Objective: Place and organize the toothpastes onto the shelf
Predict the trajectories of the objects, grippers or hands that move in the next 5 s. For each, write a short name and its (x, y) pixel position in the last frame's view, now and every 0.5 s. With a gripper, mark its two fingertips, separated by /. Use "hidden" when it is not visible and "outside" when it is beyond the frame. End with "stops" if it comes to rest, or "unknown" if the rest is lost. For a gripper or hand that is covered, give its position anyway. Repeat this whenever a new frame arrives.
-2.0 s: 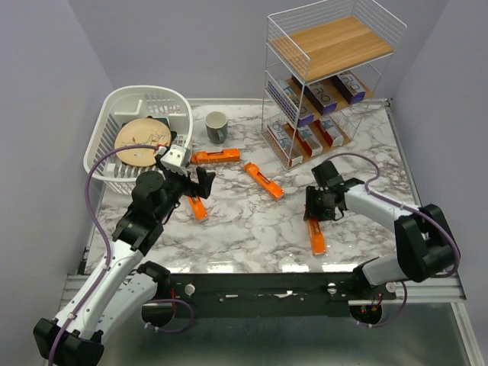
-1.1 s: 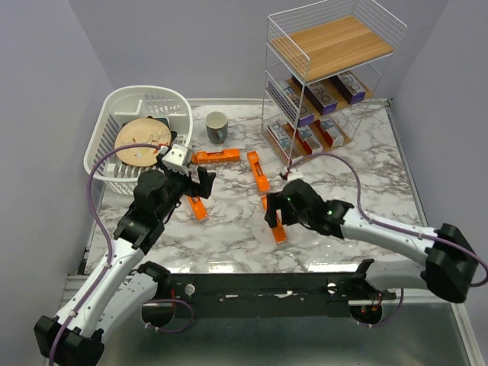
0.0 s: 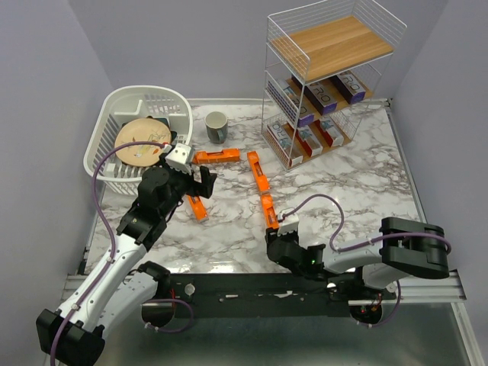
orange toothpaste box: (271, 217) (273, 222) (293, 169) (358, 97) (355, 100) (346, 115) (325, 159) (309, 231) (308, 240) (308, 240) (291, 234)
robot's left gripper: (191, 165)/(216, 174) (191, 165)/(216, 174) (191, 165)/(217, 174) (192, 165)/(217, 174) (192, 165)/(217, 174) (195, 166)/(220, 176) (274, 175)/(291, 197) (298, 186)/(318, 211) (230, 168)/(256, 178) (211, 165)/(237, 173) (202, 162)/(229, 172)
robot's right gripper: (265, 236)/(279, 232) (274, 239)/(284, 235) (293, 191)/(305, 187) (356, 115)/(374, 112) (342, 73)/(357, 69) (342, 78)/(357, 73) (328, 140)/(339, 135) (320, 164)/(332, 158) (309, 218)/(330, 218) (299, 244)/(322, 242) (293, 252)/(306, 248)

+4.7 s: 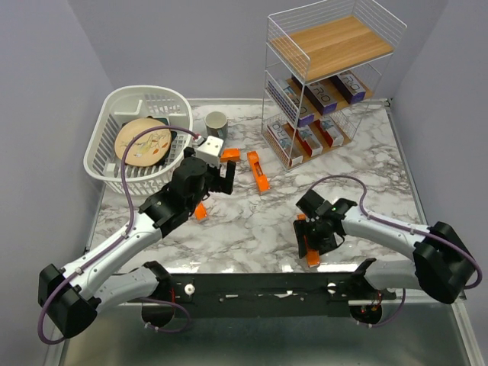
orange toothpaste box: (308, 240) (280, 230) (273, 226) (270, 226) (266, 229) (263, 232) (287, 193) (320, 133) (348, 49) (341, 31) (337, 41)
robot's left gripper: (207, 162)/(233, 172) (196, 161)/(223, 171) (188, 158)/(216, 165) (189, 158)/(216, 165) (189, 158)/(217, 165) (190, 159)/(217, 166) (191, 159)/(218, 166) (190, 159)/(217, 166) (194, 145)/(222, 152) (183, 142)/(210, 146) (182, 142)/(209, 145)
robot's right gripper: (300, 256)/(319, 253) (278, 246)/(290, 240) (270, 247)/(287, 239) (261, 242)/(276, 236) (247, 252)/(262, 247) (263, 253)/(273, 250) (283, 233)/(293, 229) (323, 162)/(335, 159) (345, 70)/(360, 67) (338, 64)/(350, 60) (334, 63)/(356, 57)

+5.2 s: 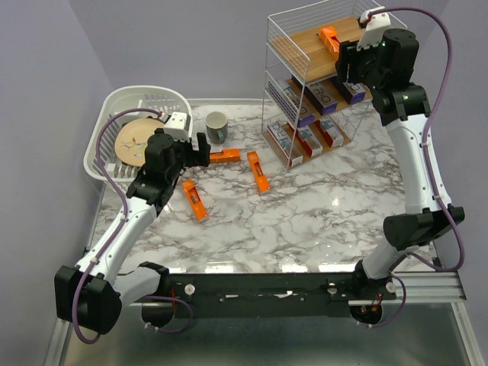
orange toothpaste box: (335, 47) (339, 46) (347, 41) (361, 34) (368, 31) (371, 30) stops
robot's left gripper: (183, 142)/(209, 145) (184, 142)/(210, 146) (186, 144)/(212, 147) (187, 145)/(212, 148) (187, 145)/(212, 148) (186, 145)/(211, 147) (183, 144)/(208, 145) (178, 139)/(203, 141) (174, 139)/(200, 142) (172, 140)/(198, 142) (165, 137)/(191, 137)
robot's right gripper: (337, 64)/(358, 58) (349, 62)/(364, 58) (350, 57)/(361, 54) (369, 48)/(380, 46) (374, 43)/(391, 39) (381, 42)/(401, 39) (368, 70)/(398, 63) (316, 165)/(337, 158) (285, 210)/(302, 203) (268, 207)/(288, 200) (251, 195)/(268, 190)

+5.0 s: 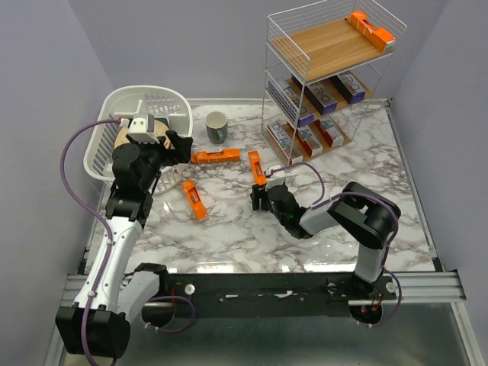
orange toothpaste box: (258, 172) (258, 171) (254, 179) (266, 170) (304, 123) (341, 77) (343, 59) (343, 48) (345, 41) (347, 40) (350, 38)
robot's left gripper: (165, 137)/(190, 137) (166, 136)/(191, 136) (166, 137)/(191, 136) (167, 137)/(191, 136) (167, 137)/(192, 136) (168, 138)/(193, 137) (171, 138)/(194, 138) (173, 139)/(196, 139) stops
robot's right gripper: (251, 194)/(267, 189) (255, 190)/(266, 187) (254, 204)/(262, 201) (259, 197)/(268, 193) (294, 148)/(305, 143) (354, 96)/(368, 94) (348, 68)/(360, 65) (344, 58)/(355, 55) (346, 53)/(364, 48) (357, 52)/(371, 48) (356, 48)/(369, 43)

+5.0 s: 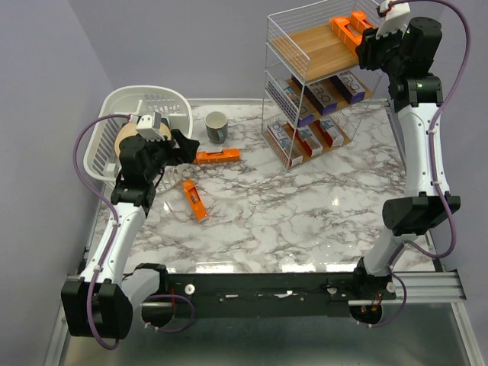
orange toothpaste box: (194, 201) (194, 201) (194, 201) (194, 201) (194, 201) (194, 201) (194, 200) (194, 200) (219, 199) (243, 199) (277, 170)
robot's left gripper: (174, 141)/(197, 141) (175, 142)/(198, 141) (173, 141)/(196, 140) (169, 138)/(195, 140) (160, 165)/(187, 167) (159, 166)/(186, 167) (159, 166)/(185, 166) (161, 166)/(187, 166) stops
robot's right gripper: (356, 48)/(369, 44) (353, 50)/(376, 41) (362, 68)/(396, 57) (299, 168)/(320, 156) (249, 215)/(267, 200) (204, 221)/(223, 205) (185, 217)/(205, 204) (191, 218)/(205, 210) (213, 225)/(221, 220) (247, 228)/(256, 223) (279, 195)/(289, 191)

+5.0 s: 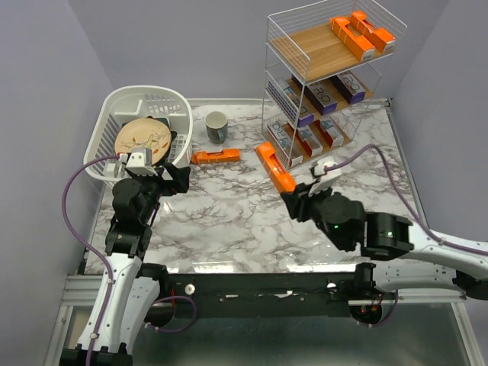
orange toothpaste box: (277, 170) (349, 76) (352, 35) (329, 40) (329, 45) stops
robot's left gripper: (163, 167)/(188, 166) (165, 167)/(190, 167) (165, 167)/(190, 167) (166, 168)/(191, 168) (168, 169)/(192, 168) (168, 169)/(192, 168) (169, 169)/(193, 169) (170, 169)/(194, 169) (174, 172)/(197, 172) (199, 162)/(224, 171) (212, 151)/(229, 168)
robot's right gripper: (283, 190)/(294, 186) (368, 105)/(382, 103) (340, 61)/(353, 58) (331, 63)/(342, 59) (332, 63)/(343, 59) (333, 59)/(345, 55) (333, 57)/(343, 53) (329, 67)/(352, 58) (336, 145)/(363, 136) (328, 201)/(350, 196) (328, 202)/(350, 196)

